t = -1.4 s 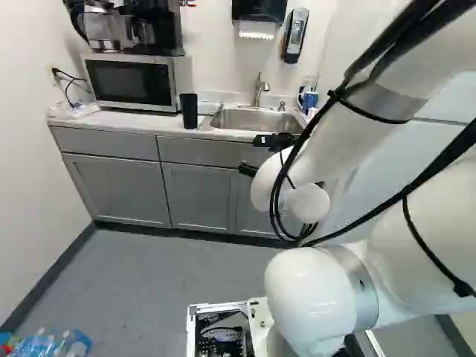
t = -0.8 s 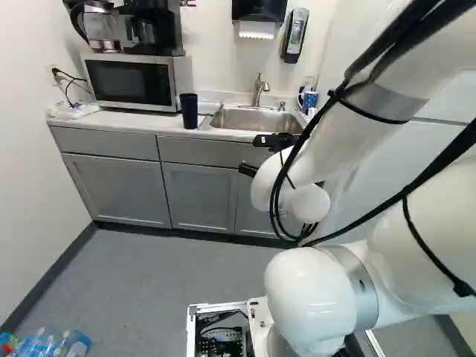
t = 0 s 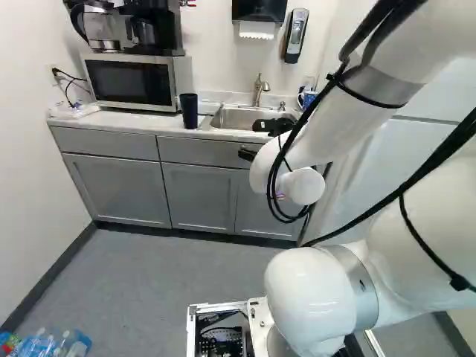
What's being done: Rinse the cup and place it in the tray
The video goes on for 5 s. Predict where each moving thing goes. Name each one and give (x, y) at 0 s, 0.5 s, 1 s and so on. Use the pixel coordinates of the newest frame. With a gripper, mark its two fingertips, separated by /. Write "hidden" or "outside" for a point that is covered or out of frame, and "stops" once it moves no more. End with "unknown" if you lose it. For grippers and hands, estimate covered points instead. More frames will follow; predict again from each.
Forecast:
black gripper with orange fingertips: (247, 150)/(293, 155) (247, 141)/(293, 147) (247, 133)/(293, 138) (247, 125)/(293, 130) (247, 118)/(293, 123) (247, 110)/(293, 115) (247, 103)/(293, 109) (247, 96)/(293, 101) (247, 90)/(293, 95) (247, 83)/(293, 88) (247, 76)/(293, 80)

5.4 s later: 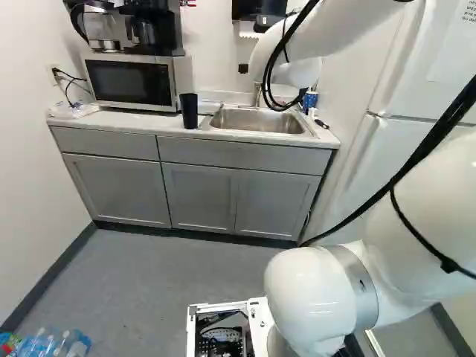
metal faucet handle: hidden (259, 78) (259, 78) (259, 79) (261, 79) (260, 79) (266, 80) (276, 83) (285, 85) stops

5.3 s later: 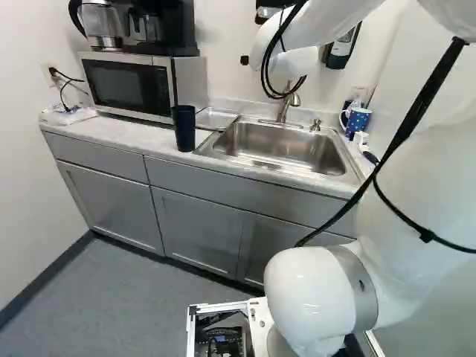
black gripper with orange fingertips: (248, 64)/(292, 68) (252, 69)/(294, 73) (257, 76)/(297, 80) (261, 80)/(299, 83) (262, 78)/(299, 82) (265, 76)/(296, 80) (268, 75)/(293, 77) (274, 73)/(288, 74) (280, 73)/(293, 74) (281, 76)/(308, 79) (279, 83)/(318, 86)

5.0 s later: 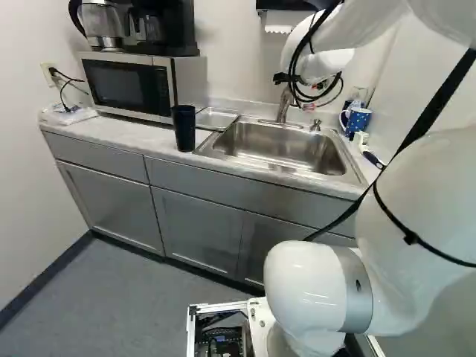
black gripper with orange fingertips: (279, 83)/(318, 86) (280, 94)/(322, 99) (280, 102)/(324, 106) (280, 102)/(324, 106) (280, 102)/(324, 106) (279, 102)/(322, 107) (278, 105)/(320, 110) (278, 110)/(319, 114) (277, 115)/(318, 119) (277, 119)/(317, 124) (277, 115)/(317, 120)

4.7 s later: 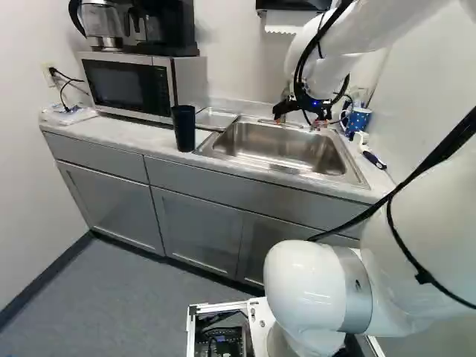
black gripper with orange fingertips: (277, 121)/(316, 126) (277, 111)/(318, 115) (278, 98)/(319, 103) (277, 89)/(317, 93) (271, 86)/(310, 91) (266, 84)/(304, 88) (262, 82)/(299, 86) (261, 80)/(296, 84) (260, 78)/(295, 82) (263, 78)/(299, 82) (266, 78)/(303, 81)

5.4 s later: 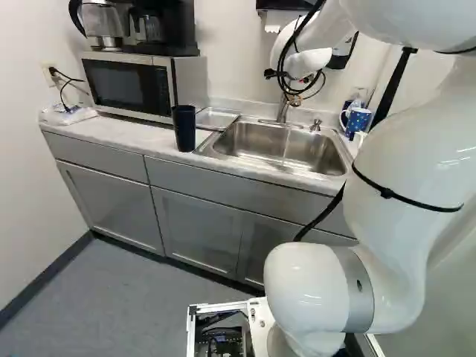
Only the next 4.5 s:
black gripper with orange fingertips: (269, 77)/(306, 81) (274, 84)/(313, 89) (277, 94)/(316, 98) (276, 107)/(315, 112) (276, 120)/(314, 125) (276, 129)/(312, 133) (274, 129)/(310, 133) (263, 124)/(299, 128) (251, 120)/(286, 122) (242, 119)/(277, 119)

